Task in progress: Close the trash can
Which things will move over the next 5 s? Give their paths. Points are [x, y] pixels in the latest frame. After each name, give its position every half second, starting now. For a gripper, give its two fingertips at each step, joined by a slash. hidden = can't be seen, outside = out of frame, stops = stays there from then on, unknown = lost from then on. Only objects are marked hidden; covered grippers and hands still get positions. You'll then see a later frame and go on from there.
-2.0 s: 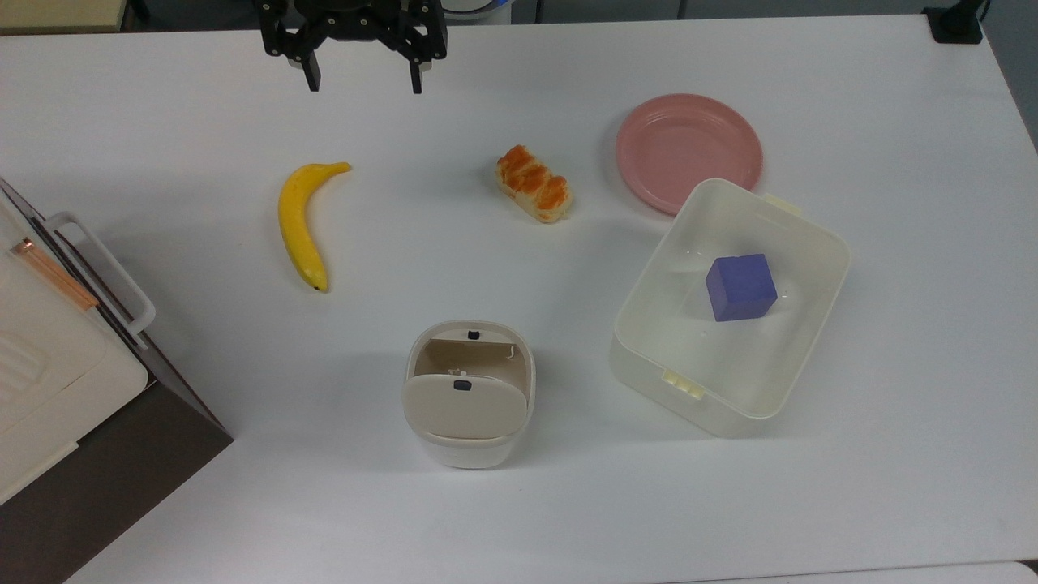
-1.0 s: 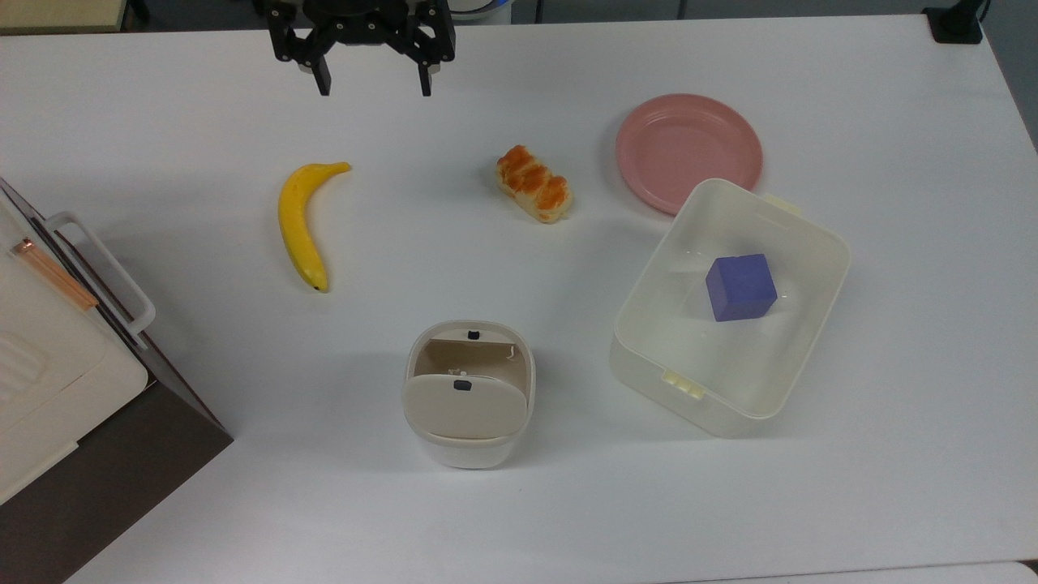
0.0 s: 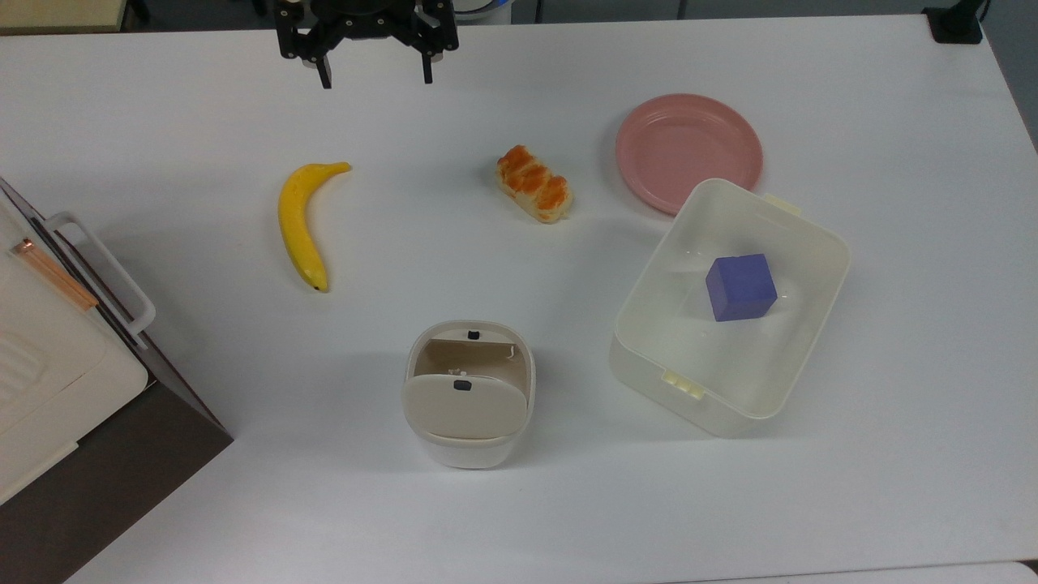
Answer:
gripper: [333, 84]/[425, 79] [332, 83]/[424, 81] [335, 91]/[422, 89] [371, 173]/[398, 172] [380, 248]/[380, 248] [380, 351]/[381, 351] [401, 367]/[402, 367] [414, 394]/[415, 394] [427, 397]/[429, 397] [431, 392]/[432, 392] [441, 335]/[443, 335]

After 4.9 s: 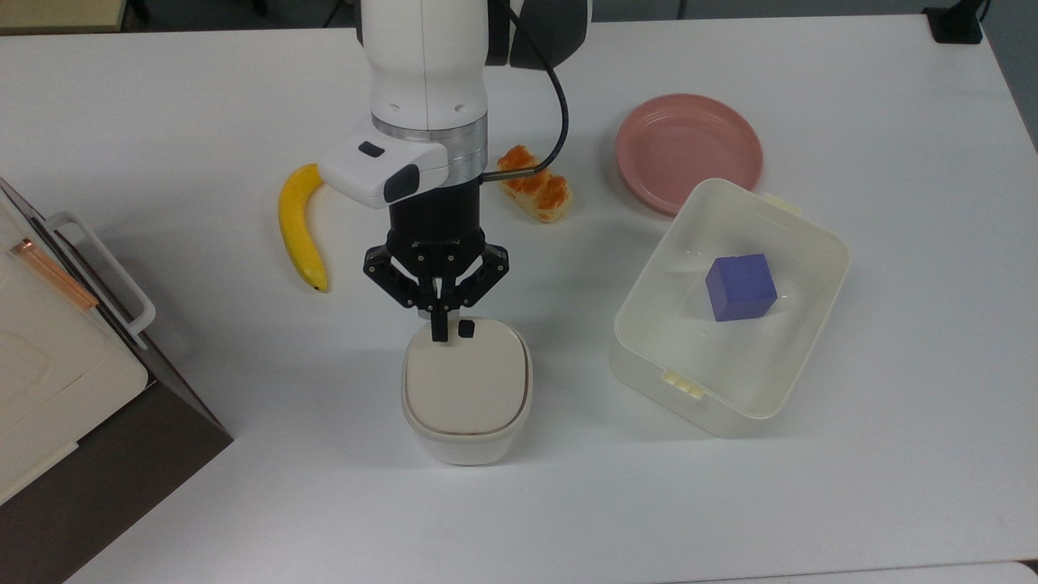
small white trash can: [467, 391] [467, 391] [467, 391] [467, 392] [468, 400] [470, 411] [472, 415] stops
gripper: [439, 339]/[441, 339] [445, 329]/[446, 329] [445, 327]/[446, 327] [445, 328]/[446, 328] [444, 338]/[446, 338] [444, 351]/[446, 351] [444, 354]/[446, 354] [444, 355]/[446, 355] [444, 355]/[446, 355] [433, 355]/[454, 355] [366, 289]/[470, 289]

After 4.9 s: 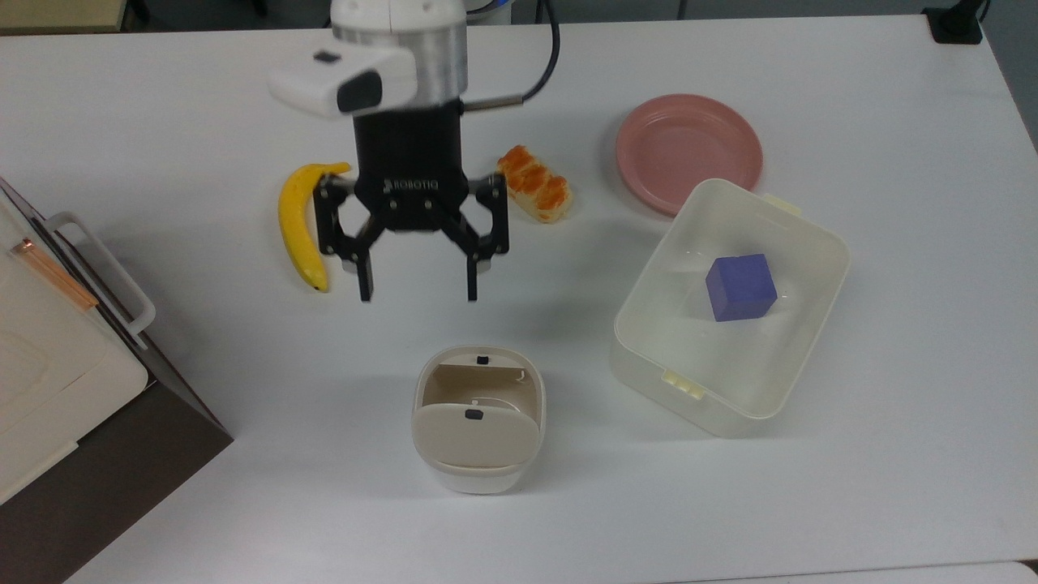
gripper: [374, 301]/[466, 302] [372, 299]/[470, 300] [378, 313]/[460, 314] [401, 357]/[442, 357] [417, 374]/[427, 374] [421, 403]/[426, 404] [427, 425]/[432, 425] [440, 427]/[445, 427] [450, 424]/[454, 424] [452, 410]/[456, 410] [455, 390]/[459, 390]

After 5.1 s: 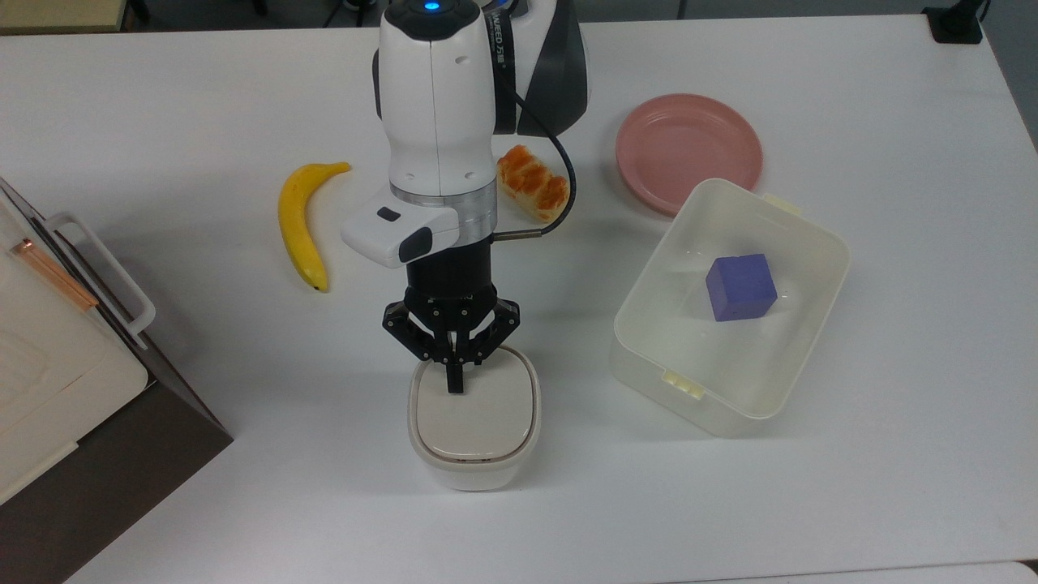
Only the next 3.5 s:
gripper: [455, 389]/[459, 389] [455, 386]/[459, 386] [451, 382]/[460, 382] [426, 361]/[474, 361] [401, 305]/[494, 305] [390, 219]/[481, 221] [363, 135]/[457, 139] [350, 73]/[443, 79]

